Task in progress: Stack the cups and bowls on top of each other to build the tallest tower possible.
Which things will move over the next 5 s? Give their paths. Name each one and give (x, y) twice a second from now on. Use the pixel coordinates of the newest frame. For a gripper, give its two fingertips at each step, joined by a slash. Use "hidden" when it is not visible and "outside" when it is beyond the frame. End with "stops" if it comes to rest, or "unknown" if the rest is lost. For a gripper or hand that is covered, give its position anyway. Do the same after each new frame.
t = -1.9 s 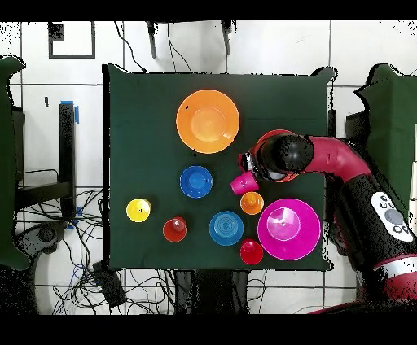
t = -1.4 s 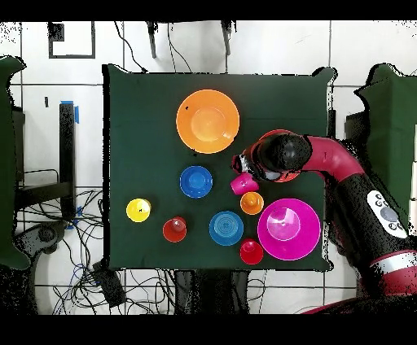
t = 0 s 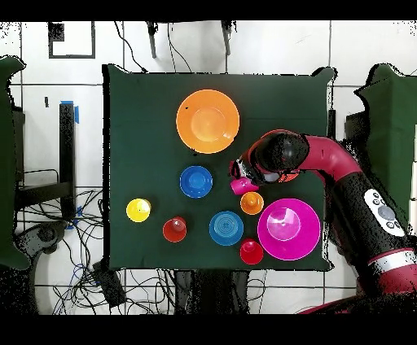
gripper: (232, 174)/(243, 172) (234, 177)/(245, 174) (240, 181)/(251, 178) (246, 182)/(257, 180) (249, 182)/(259, 180) (255, 182)/(266, 180) (260, 182)/(272, 179) (257, 187)/(268, 184) (251, 192)/(262, 189) stops

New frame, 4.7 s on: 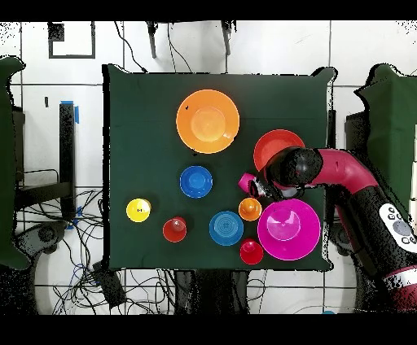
pink cup: (251, 185) (251, 185) (250, 185) (249, 186) (249, 186) (249, 185) (246, 180) hidden hidden (218, 141) (225, 135)
gripper: (251, 194)/(261, 190) (253, 194)/(263, 190) (251, 193)/(261, 189) (242, 193)/(253, 189) (244, 190)/(246, 190) (244, 189)/(244, 189) (240, 185)/(240, 185) (223, 168)/(223, 168) (205, 156)/(205, 156) (206, 143)/(206, 143) (216, 141)/(216, 141)

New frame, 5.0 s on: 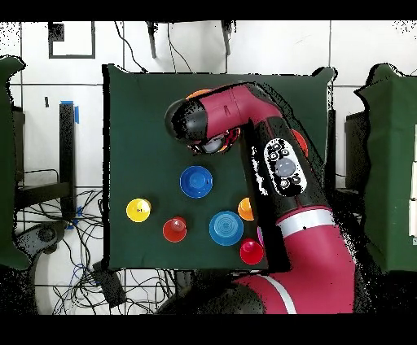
pink cup: (225, 135) (220, 139) (210, 139) (209, 132) (209, 123) (208, 119) (208, 119) (208, 119) (208, 119) (208, 119) hidden
gripper: (216, 141)/(216, 141) (213, 147)/(213, 147) (201, 148)/(201, 148) (198, 139)/(198, 139) (203, 130)/(203, 130) (200, 131)/(210, 126) (200, 131)/(211, 126) (198, 126)/(210, 121) (197, 121)/(210, 115) (192, 144)/(205, 139) (190, 171)/(202, 165)

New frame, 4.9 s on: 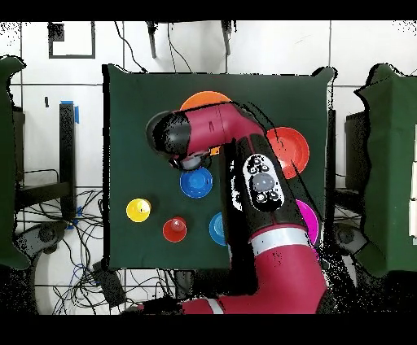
gripper: (190, 163)/(202, 158) (187, 184)/(199, 179) (181, 187)/(193, 182) (180, 189)/(191, 185) (181, 192)/(192, 189) (181, 192)/(192, 188) (188, 182)/(189, 181) (191, 181)/(191, 181) (196, 177)/(196, 177) (201, 162)/(201, 162) (207, 148)/(207, 148)

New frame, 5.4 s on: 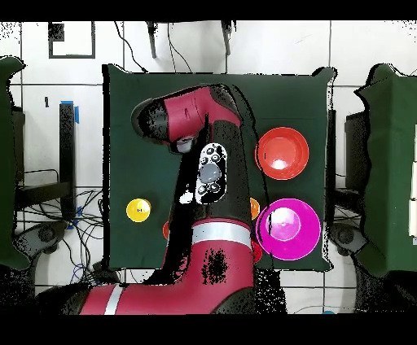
dark blue bowl: hidden (220, 121) (217, 116) (216, 114) (217, 113) (217, 111) (217, 108) (217, 110) (216, 111) (215, 113) (210, 115)
gripper: (211, 138)/(211, 138) (210, 128)/(210, 128) (207, 124)/(207, 124) (206, 121)/(206, 121) (208, 119)/(208, 119) (208, 115)/(208, 115) (205, 115)/(205, 115) (206, 117)/(206, 117) (206, 118)/(206, 118) (205, 119)/(205, 119) (202, 123)/(202, 123)

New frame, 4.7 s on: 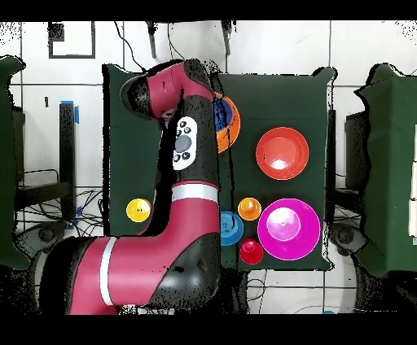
gripper: (204, 121)/(204, 121) (197, 124)/(198, 123) (188, 125)/(198, 120) (188, 125)/(198, 120) (192, 127)/(202, 122) (198, 130)/(208, 125) (196, 124)/(207, 120) (185, 135)/(197, 132) (178, 159)/(192, 159) (163, 193)/(177, 193) (150, 202)/(163, 200)

